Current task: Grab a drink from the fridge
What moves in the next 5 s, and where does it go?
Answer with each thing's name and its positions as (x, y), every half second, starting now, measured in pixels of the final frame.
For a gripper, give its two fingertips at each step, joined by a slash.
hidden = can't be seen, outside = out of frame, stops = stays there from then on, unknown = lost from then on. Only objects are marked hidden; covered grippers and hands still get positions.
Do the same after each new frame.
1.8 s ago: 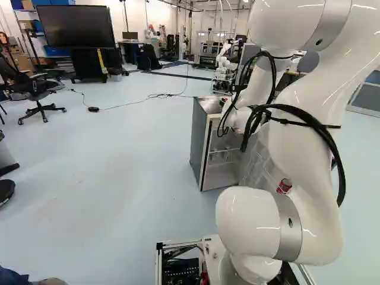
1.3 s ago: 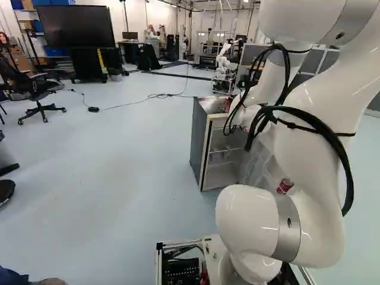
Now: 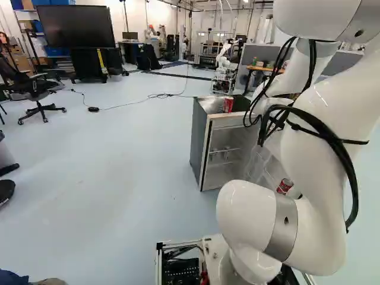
mini fridge door: (278, 168) (278, 168) (278, 168) (278, 168) (278, 168) (278, 168) (278, 168) (278, 168) (278, 168) (278, 168) (268, 169)
robot's right gripper: (257, 102)/(282, 106) (265, 106)/(291, 110) (274, 109)/(301, 115) (283, 113)/(311, 120) (291, 116)/(320, 125) (297, 123)/(327, 134) (303, 126)/(334, 137) (305, 129)/(335, 141) (303, 133)/(332, 145) (300, 137)/(329, 149) (292, 141)/(321, 154)

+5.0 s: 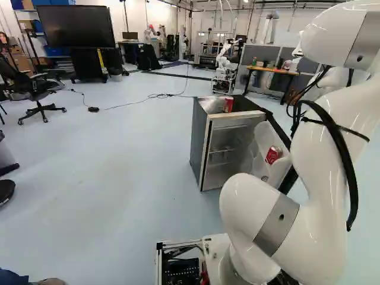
mini fridge door: (268, 169) (249, 167) (237, 162) (233, 154) stops
robot's right gripper: (292, 141)/(321, 154) (283, 143)/(312, 155) (275, 143)/(304, 155) (269, 143)/(298, 153) (264, 138)/(292, 146) (258, 132)/(285, 137) (249, 130)/(275, 132) (239, 128)/(263, 128) (228, 125)/(251, 124) (226, 128)/(248, 126) (224, 130)/(246, 129)

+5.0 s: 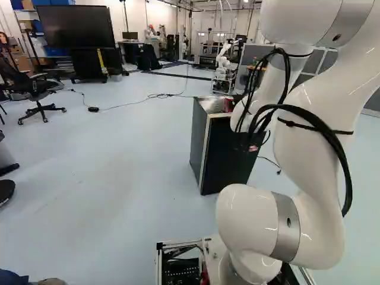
robot's right gripper: (224, 130)/(246, 129) (223, 130)/(244, 129) (223, 128)/(244, 127) (223, 128)/(243, 127) (224, 130)/(245, 129) (223, 127)/(245, 126) (218, 117)/(240, 116) (216, 108)/(238, 107) (216, 107)/(237, 106) (217, 105)/(238, 104) (217, 103)/(237, 102)

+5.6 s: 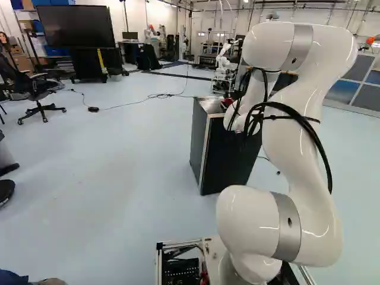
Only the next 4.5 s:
red soda can: (228, 105) (230, 100) (231, 96) (230, 96) (225, 97) (220, 98) (217, 104) (214, 113) (212, 123) (212, 128)
robot's right gripper: (222, 101)/(230, 100) (223, 96)/(231, 95) (224, 91)/(232, 90) (223, 91)/(231, 90) (220, 92)/(228, 91) (215, 95)/(223, 95) (209, 103)/(218, 103) (206, 114)/(215, 114) (204, 123)/(214, 122) (203, 127)/(213, 126)

